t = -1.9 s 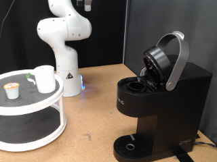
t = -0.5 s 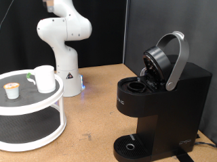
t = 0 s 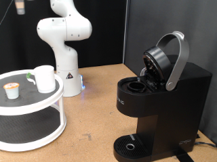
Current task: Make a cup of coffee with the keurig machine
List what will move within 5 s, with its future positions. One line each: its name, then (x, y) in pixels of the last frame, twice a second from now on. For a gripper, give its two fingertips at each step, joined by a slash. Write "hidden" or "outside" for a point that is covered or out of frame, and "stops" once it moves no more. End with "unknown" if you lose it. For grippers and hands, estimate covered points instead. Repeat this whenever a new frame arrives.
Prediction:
white robot gripper: (21, 13)/(20, 8) (3, 15)/(4, 10) (2, 19)/(4, 14) (1, 39)/(4, 32) (1, 63)/(4, 53) (6, 77)/(9, 67) (9, 90)/(14, 79) (11, 95)/(15, 84) (10, 94)/(14, 83) (10, 90)/(14, 79) (10, 86)/(14, 75)

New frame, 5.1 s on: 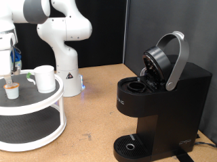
white coffee pod with orange rim: (12, 91) (12, 91) (12, 91) (12, 91) (12, 90) (11, 88) (10, 85) (9, 81) (26, 72) (42, 64) (57, 58)
white robot gripper: (9, 85)/(14, 75) (9, 85)/(13, 75) (10, 88)/(14, 77) (11, 90)/(15, 80) (12, 90)/(14, 83) (11, 87)/(13, 82) (10, 84)/(12, 78) (9, 80)/(11, 75) (24, 71)/(27, 66) (39, 62)/(41, 59) (53, 56)/(55, 53)

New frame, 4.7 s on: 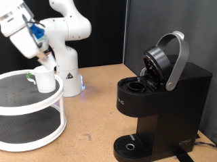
white coffee pod with orange rim: (48, 61) (62, 56) (78, 50) (98, 41) (109, 39) (120, 41) (123, 47) (130, 58) (133, 68) (134, 75) (134, 81)
white robot gripper: (44, 59)/(46, 56) (59, 54)/(60, 50) (76, 47)/(76, 44) (97, 38)/(95, 35) (109, 36)/(106, 33) (122, 38)/(117, 35) (125, 44)/(120, 40) (133, 56)/(128, 52) (137, 67)/(131, 62) (137, 75)/(132, 70) (138, 81)/(133, 76)

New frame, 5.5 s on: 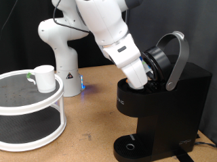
white robot gripper: (139, 84)/(134, 77) (143, 89)/(132, 75) (145, 72)/(134, 60) (142, 72)/(132, 60) (139, 77)/(130, 64) (138, 77)/(129, 64) (138, 70)/(129, 59) (136, 51)/(126, 42) (136, 33)/(126, 25) (152, 25)/(139, 19) (173, 17)/(156, 14)

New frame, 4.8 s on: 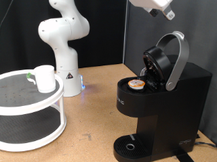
white robot gripper: (171, 18)/(155, 15) (176, 16)/(159, 13) (191, 16)/(171, 13) (205, 16)/(184, 12) (208, 23)/(193, 19) (203, 27)/(196, 25) (196, 30)/(193, 29) (188, 33)/(186, 32) (181, 35)/(178, 34) (169, 34)/(166, 33) (154, 32)/(152, 31)

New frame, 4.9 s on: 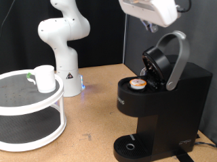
black Keurig lid with silver handle: (165, 61) (165, 61) (165, 61) (165, 61) (165, 61) (165, 61) (158, 63) (152, 65) (149, 69) (146, 74) (145, 79)
white robot gripper: (154, 31)/(151, 30) (156, 34)/(153, 33) (168, 28)/(166, 27) (184, 28)/(182, 27) (187, 32)/(184, 31) (184, 34)/(181, 33) (168, 35)/(165, 34) (153, 39)/(150, 38) (140, 47)/(137, 46) (127, 59)/(125, 58) (121, 75)/(119, 73)

